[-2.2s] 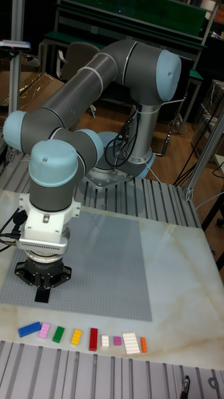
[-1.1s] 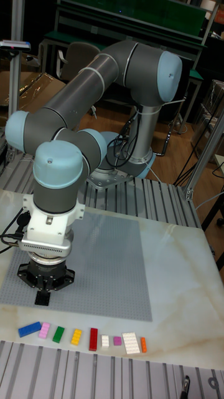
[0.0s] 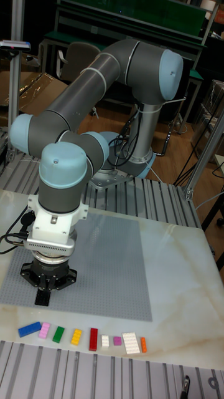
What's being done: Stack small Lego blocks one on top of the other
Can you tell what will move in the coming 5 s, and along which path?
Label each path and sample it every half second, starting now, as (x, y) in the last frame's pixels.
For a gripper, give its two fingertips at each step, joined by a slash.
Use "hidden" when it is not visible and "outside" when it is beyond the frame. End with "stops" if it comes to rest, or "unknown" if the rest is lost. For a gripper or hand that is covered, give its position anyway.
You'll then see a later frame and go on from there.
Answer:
robot gripper: (42, 294)/(46, 294) (42, 290)/(45, 291) (41, 287)/(45, 287) (42, 289)/(45, 289) (41, 289)/(45, 289) (38, 286)/(42, 286) (35, 283)/(38, 283) (32, 287)/(36, 287) (30, 293)/(33, 293) (26, 303)/(30, 303) (22, 319)/(25, 319)

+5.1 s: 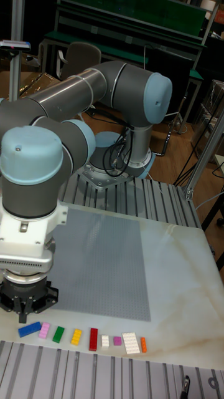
robot gripper: (21, 322)/(25, 323) (20, 329)/(24, 330) (18, 335)/(23, 337) (15, 341)/(21, 345) (12, 348)/(20, 353) (12, 344)/(22, 350) (12, 338)/(24, 346) (12, 332)/(26, 342) (12, 329)/(28, 342) (14, 329)/(30, 342) (15, 327)/(31, 340)

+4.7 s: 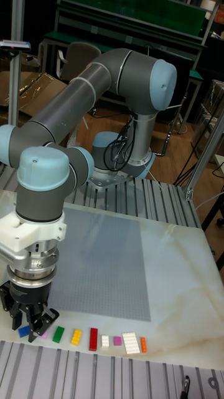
blue Lego brick: (30, 329) (30, 329) (30, 329) (30, 329) (30, 329) (30, 329) (30, 329) (29, 328) (29, 327) (30, 322) (33, 311)
robot gripper: (15, 329)/(31, 342) (16, 326)/(32, 338) (17, 323)/(33, 335) (17, 323)/(33, 335) (17, 324)/(33, 336) (17, 326)/(32, 337) (17, 327)/(32, 338) (19, 327)/(32, 337) (22, 327)/(31, 334) (24, 324)/(32, 329) (28, 314)/(36, 318)

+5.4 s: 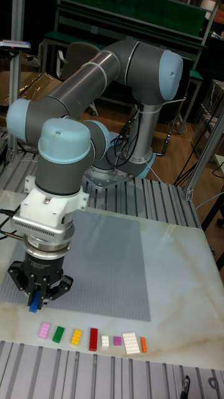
blue Lego brick: (35, 302) (38, 298) (41, 294) (44, 289) (44, 289) (43, 290) (42, 290) (42, 290) (42, 290) (43, 292) (46, 296)
robot gripper: (30, 306)/(39, 309) (33, 302)/(42, 305) (36, 298)/(45, 300) (39, 293)/(49, 295) (38, 293)/(49, 294) (38, 293)/(48, 295) (37, 294)/(47, 296) (37, 294)/(47, 296) (37, 294)/(47, 296) (38, 296)/(48, 298) (41, 301)/(51, 302)

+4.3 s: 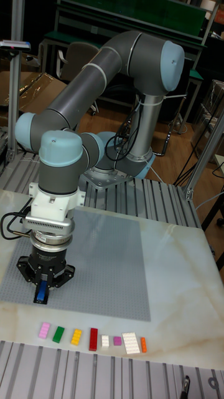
black Lego plate: (42, 292) (42, 292) (42, 291) (42, 289) (42, 289) (42, 288) (42, 288) (42, 288) (42, 294) (43, 299) (43, 299)
blue Lego brick: (42, 291) (45, 294) (46, 295) (45, 292) (42, 289) (42, 288) (42, 287) (41, 286) (42, 293) (42, 298) (39, 299)
gray Lego baseplate: (83, 259) (83, 259) (83, 259) (83, 257) (83, 257) (84, 258) (84, 258) (85, 258) (87, 264) (89, 268) (89, 268)
large white Lego plate: (131, 343) (131, 343) (131, 343) (131, 343) (131, 343) (131, 343) (131, 343) (131, 343) (130, 349) (129, 353) (129, 353)
robot gripper: (37, 295)/(47, 296) (40, 299)/(50, 300) (41, 300)/(51, 301) (39, 296)/(49, 298) (37, 292)/(47, 294) (37, 291)/(46, 293) (36, 290)/(46, 292) (36, 289)/(46, 291) (37, 296)/(47, 298) (37, 301)/(46, 303) (34, 302)/(43, 305)

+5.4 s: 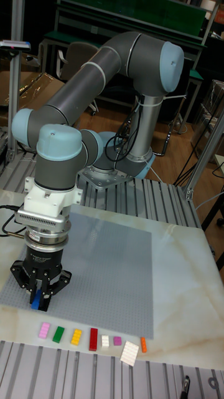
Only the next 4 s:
blue Lego brick: (37, 299) (38, 298) (39, 296) (40, 295) (43, 296) stops
robot gripper: (31, 303)/(41, 306) (32, 301)/(42, 304) (33, 299)/(43, 302) (35, 299)/(45, 301) (37, 299)/(47, 302) stops

